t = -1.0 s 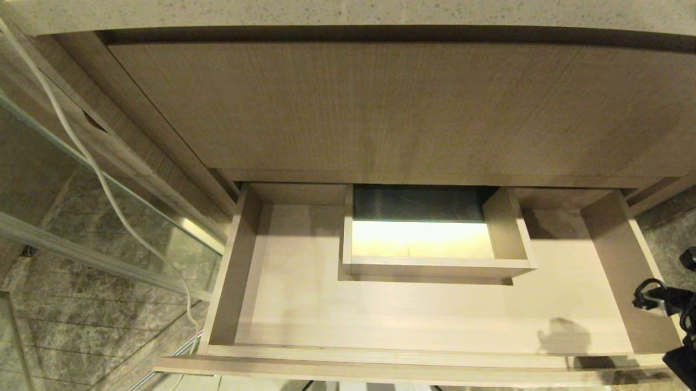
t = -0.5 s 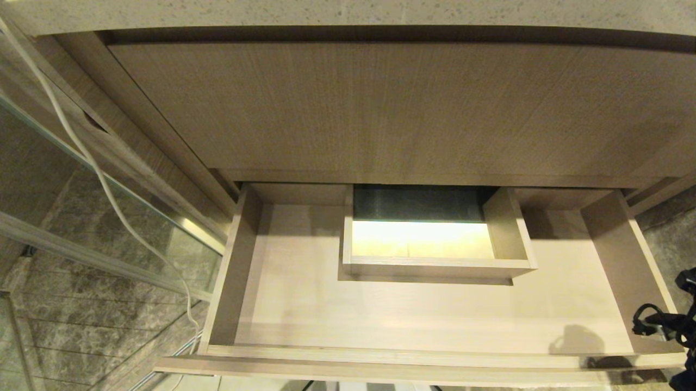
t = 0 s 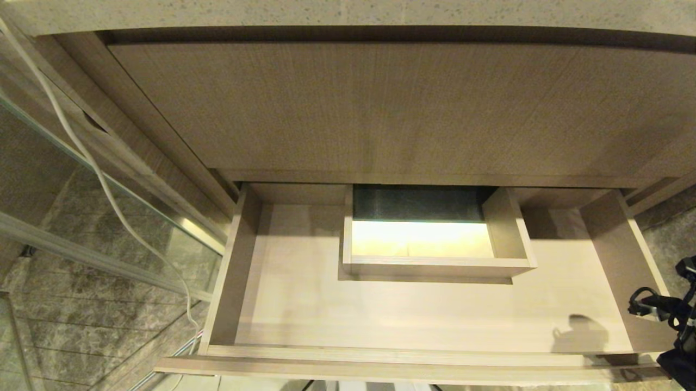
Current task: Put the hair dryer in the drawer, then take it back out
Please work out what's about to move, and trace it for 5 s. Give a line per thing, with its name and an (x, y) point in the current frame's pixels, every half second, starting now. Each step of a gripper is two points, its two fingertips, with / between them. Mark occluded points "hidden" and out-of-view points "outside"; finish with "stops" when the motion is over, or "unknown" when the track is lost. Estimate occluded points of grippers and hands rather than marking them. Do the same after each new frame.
light wooden drawer: (431, 278) (429, 248) (427, 215) (424, 189) (423, 179) stops
robot's right gripper: (670, 379)/(671, 378) (669, 351)/(670, 350) (649, 274)/(650, 273) (638, 255)/(639, 255) (665, 265)/(667, 265) (684, 315)/(686, 315) outside outside outside stops

